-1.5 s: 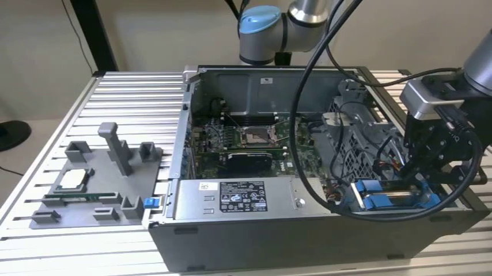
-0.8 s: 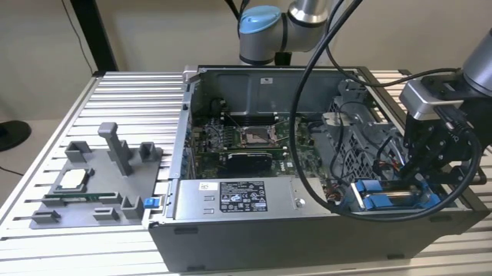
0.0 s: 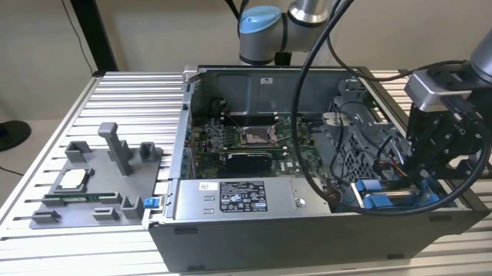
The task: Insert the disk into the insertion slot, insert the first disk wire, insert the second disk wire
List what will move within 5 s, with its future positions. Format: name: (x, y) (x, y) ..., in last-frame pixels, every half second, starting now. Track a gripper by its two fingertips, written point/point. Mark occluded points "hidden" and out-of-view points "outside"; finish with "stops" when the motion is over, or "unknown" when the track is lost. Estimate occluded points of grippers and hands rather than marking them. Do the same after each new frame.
gripper: (402, 146)/(431, 193) (408, 137)/(439, 184) (409, 135)/(441, 181) (409, 135)/(441, 181) (408, 134)/(441, 180) (408, 134)/(440, 180) (408, 134)/(440, 180) (408, 133)/(440, 179) (409, 130)/(440, 175) (409, 129)/(439, 172) (405, 129)/(434, 171)

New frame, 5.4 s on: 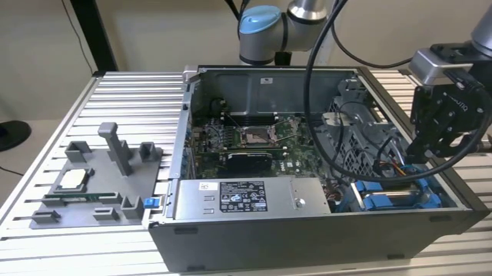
gripper: (405, 132)/(435, 173) (403, 134)/(433, 175) (402, 135)/(430, 176) (401, 134)/(429, 174) (399, 132)/(427, 171) (401, 129)/(428, 168) (402, 128)/(430, 167) (402, 129)/(430, 168) (402, 131)/(431, 169) (402, 131)/(431, 169) (411, 154)/(411, 154)

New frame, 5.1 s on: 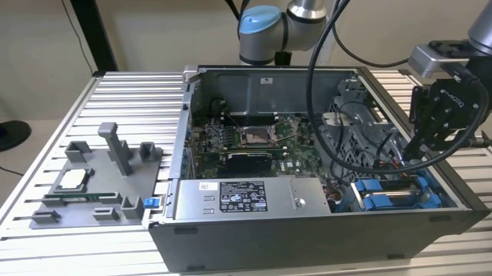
blue SATA data cable: (387, 146) (387, 146) (387, 146) (384, 148) (382, 150) (379, 152) (379, 154) (379, 155) stops
gripper: (411, 154)/(411, 154) (413, 154)/(413, 154) (411, 159)/(411, 159) (407, 164)/(407, 164) (402, 166)/(402, 166) (400, 164)/(400, 164) (399, 166)/(399, 166) (400, 168)/(400, 168) (401, 171)/(401, 171) stops

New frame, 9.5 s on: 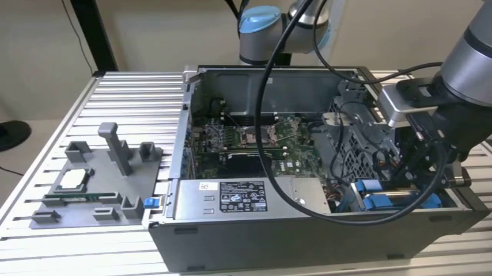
gripper: (400, 176)/(400, 176) (400, 176)/(400, 176) (400, 176)/(400, 176) (400, 176)/(400, 176) (400, 177)/(400, 177) (400, 177)/(400, 177) (399, 178)/(399, 178) (392, 155)/(414, 196) (394, 147)/(421, 195) (401, 136)/(430, 185) (406, 128)/(437, 177)

